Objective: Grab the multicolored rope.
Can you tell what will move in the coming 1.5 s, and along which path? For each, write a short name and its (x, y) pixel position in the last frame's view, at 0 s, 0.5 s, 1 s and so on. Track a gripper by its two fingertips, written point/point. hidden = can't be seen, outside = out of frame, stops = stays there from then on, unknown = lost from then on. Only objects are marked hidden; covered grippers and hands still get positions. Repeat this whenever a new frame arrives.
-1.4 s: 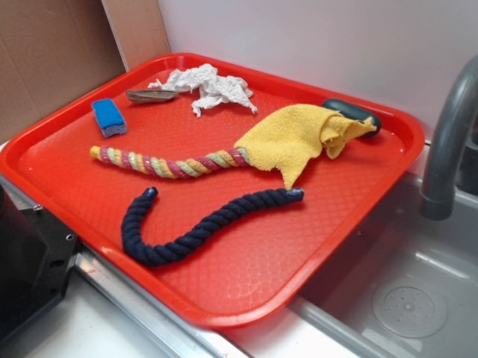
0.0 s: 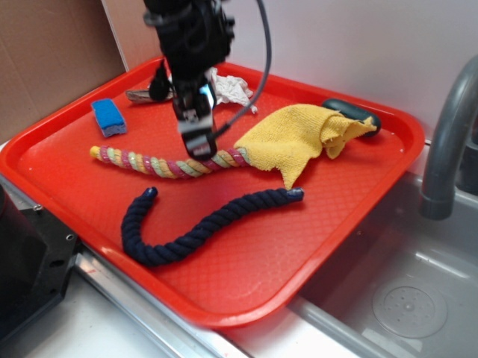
multicolored rope: (176, 166) (176, 166) (171, 166) (145, 126)
yellow cloth: (300, 137) (300, 137) (298, 138) (277, 137)
robot's right gripper: (215, 117)/(216, 153) (221, 155)/(219, 191) (205, 166)/(203, 185) (166, 123)/(169, 137)

